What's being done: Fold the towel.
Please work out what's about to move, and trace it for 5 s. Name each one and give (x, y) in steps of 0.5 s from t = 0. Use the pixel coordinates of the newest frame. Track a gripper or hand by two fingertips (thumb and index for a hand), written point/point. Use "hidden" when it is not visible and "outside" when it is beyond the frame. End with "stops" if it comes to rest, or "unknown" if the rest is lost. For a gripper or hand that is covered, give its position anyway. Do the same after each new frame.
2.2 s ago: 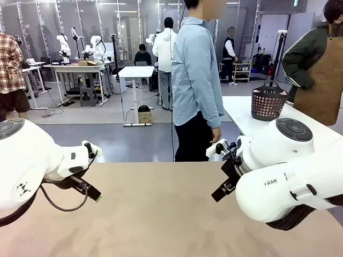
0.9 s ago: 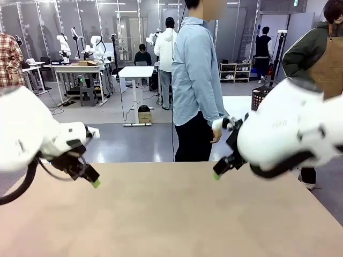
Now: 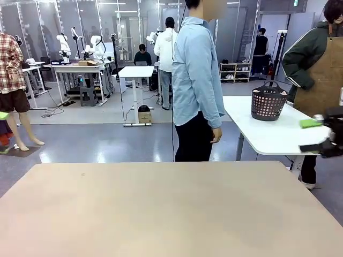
black perforated basket: (269, 103) (269, 103) (269, 103) (269, 103) (265, 101) (249, 108) (228, 116) (216, 127) (234, 148) (244, 160) (244, 160)
pink towel: (268, 104) (268, 104) (268, 104) (268, 104) (265, 103) (249, 110) (229, 118) (216, 129) (233, 147) (243, 157) (208, 126)
hand on the left: (221, 139)/(214, 142) (233, 124)/(229, 128) (244, 109)/(244, 114) (256, 94)/(259, 100) (257, 93)/(261, 100) (234, 98)/(239, 108) (206, 104)/(211, 117) (189, 113)/(194, 127) (221, 130)/(226, 141) (240, 143)/(245, 151) (192, 114)/(191, 126)
hand on the right: outside outside outside outside (249, 87)/(252, 90) (237, 91)/(241, 95) (223, 96)/(227, 101) (215, 104)/(220, 108) (235, 121)/(240, 122) (247, 132)/(251, 130) (248, 134)/(250, 132)
robot's left gripper: (6, 120)/(8, 149) outside outside stops
robot's right gripper: (298, 150)/(300, 126) (334, 162)/(340, 135) (329, 163)/(333, 137) (331, 163)/(336, 137) stops

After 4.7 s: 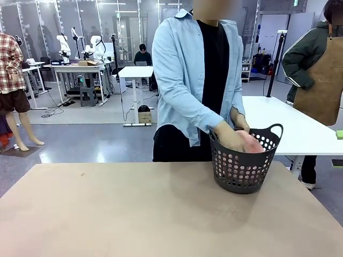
pink towel: (242, 157) (185, 104) (137, 197) (137, 197) (137, 196) (138, 194) (147, 181) (165, 164) (176, 154) (174, 151) (161, 153)
hand on the left: (241, 146)/(245, 153) (160, 93)/(155, 107) (161, 158)/(156, 167) (173, 180)/(171, 190) (174, 187)/(172, 199) (169, 168)/(167, 177) (167, 131)/(166, 140) (165, 116)/(163, 128) (160, 125)/(154, 138) (140, 133)/(136, 148) (102, 121)/(110, 132)
hand on the right: (248, 132)/(250, 131) (248, 135)/(250, 132) (251, 137)/(254, 133) (253, 137)/(256, 134) (256, 130)/(257, 132) (232, 130)/(234, 135) (192, 121)/(191, 127) (189, 105)/(182, 111) (197, 97)/(186, 101) (190, 97)/(182, 103) (202, 104)/(194, 116)

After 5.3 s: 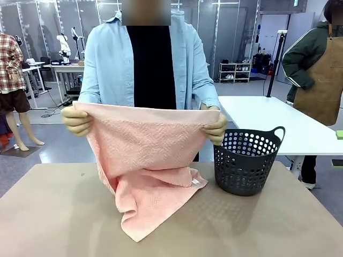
hand on the left: (77, 105)/(88, 115) (79, 110)/(88, 119) (82, 113)/(86, 122) (82, 111)/(84, 120) (81, 108)/(83, 116) (80, 104)/(82, 112) (80, 102)/(82, 110) (80, 100)/(82, 108) (81, 99)/(83, 107) (80, 98)/(82, 108) (78, 97)/(80, 108)
hand on the right: (215, 109)/(203, 126) (214, 113)/(203, 125) (214, 115)/(206, 127) (217, 114)/(211, 125) (220, 112)/(213, 121) (222, 109)/(215, 117) (223, 107)/(216, 115) (224, 106)/(217, 114) (225, 105)/(218, 112) (224, 105)/(217, 111) (223, 103)/(216, 110)
robot's left gripper: outside outside outside outside (3, 123)/outside outside (32, 101)/(25, 90) (90, 87)/(91, 68) (101, 92)/(110, 72) (101, 112)/(111, 94) (102, 125)/(112, 107)
robot's right gripper: (332, 163)/(336, 137) (332, 163)/(336, 137) (330, 147)/(333, 123) (295, 106)/(290, 98) (278, 107)/(272, 103) (278, 104)/(272, 100) (254, 77)/(250, 81) (213, 60)/(212, 72) (197, 74)/(202, 89) (193, 89)/(199, 103) (193, 103)/(198, 118)

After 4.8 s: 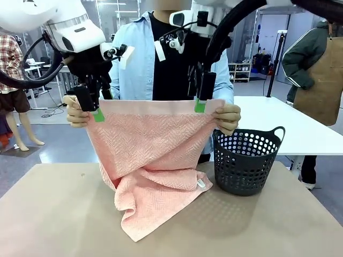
pink towel: (150, 155) (150, 155) (149, 155) (149, 157) (150, 157) (150, 158) (149, 158) (148, 158) (147, 158) (146, 146) (149, 143)
hand on the left: (78, 97)/(81, 108) (77, 97)/(79, 108) (77, 97)/(78, 107) (77, 98)/(79, 107) (78, 99)/(80, 109) (78, 102)/(79, 112) (85, 113)/(85, 124) (103, 138)/(104, 148) (122, 162)/(123, 173) (126, 147)/(126, 160) (133, 138)/(135, 150)
hand on the right: (223, 104)/(216, 111) (222, 103)/(215, 110) (222, 103)/(215, 110) (220, 103)/(213, 110) (219, 104)/(212, 111) (220, 105)/(213, 114) (217, 116)/(210, 126) (207, 142)/(204, 153) (198, 167)/(198, 180) (188, 154)/(185, 166) (202, 139)/(196, 150)
robot's left gripper: (101, 121)/(111, 103) (102, 130)/(111, 113) (104, 133)/(110, 120) (107, 129)/(109, 126) stops
robot's right gripper: (192, 98)/(198, 112) (193, 108)/(197, 125) (195, 120)/(195, 124) stops

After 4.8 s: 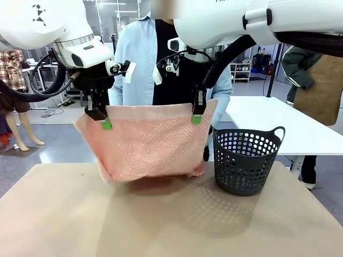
pink towel: (148, 141) (152, 146) (149, 149) (147, 151) stops
hand on the left: (130, 140)/(131, 152) (138, 136)/(139, 148) (136, 132)/(138, 143) (130, 124)/(132, 135) (108, 105)/(111, 115) (80, 104)/(82, 111) (74, 107)/(77, 114) (78, 106)/(81, 111) (77, 103)/(81, 111) (77, 101)/(81, 111) (76, 99)/(80, 108)
hand on the right: (199, 145)/(194, 156) (205, 132)/(198, 140) (203, 129)/(195, 138) (202, 124)/(194, 132) (209, 109)/(203, 118) (216, 99)/(216, 111) (218, 101)/(211, 113) (216, 100)/(209, 111) (216, 100)/(211, 109) (217, 100)/(213, 108) (219, 100)/(215, 108)

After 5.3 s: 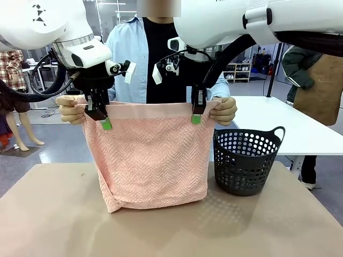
pink towel: (149, 152) (149, 152) (149, 152) (148, 152) (148, 152) (147, 148) (146, 146) stops
hand on the left: (77, 97)/(78, 103) (76, 98)/(78, 103) (76, 98)/(77, 104) (76, 99)/(77, 105) (74, 101)/(76, 106) (73, 95)/(77, 101) (74, 91)/(78, 95) (73, 89)/(76, 94) (55, 89)/(73, 96) (50, 89)/(70, 96) (50, 88)/(70, 94)
hand on the right: (220, 100)/(215, 108) (227, 99)/(213, 110) (234, 98)/(211, 112) (230, 95)/(210, 112) (232, 98)/(209, 112) (234, 93)/(210, 105) (234, 90)/(210, 102) (233, 89)/(209, 101) (233, 89)/(208, 101) stops
robot's left gripper: (109, 128)/(109, 128) (109, 128)/(109, 128) (109, 128)/(109, 128) (106, 132)/(111, 121) (103, 127)/(108, 115) (93, 108)/(100, 91) (96, 109)/(103, 93) (98, 117)/(103, 103) (102, 120)/(104, 117) stops
robot's right gripper: (195, 122)/(196, 123) (195, 122)/(195, 123) (195, 122)/(195, 123) (195, 116)/(196, 127) (195, 108)/(196, 120) (198, 79)/(200, 97) (191, 83)/(193, 101) (189, 93)/(191, 110) (189, 111)/(189, 115) stops

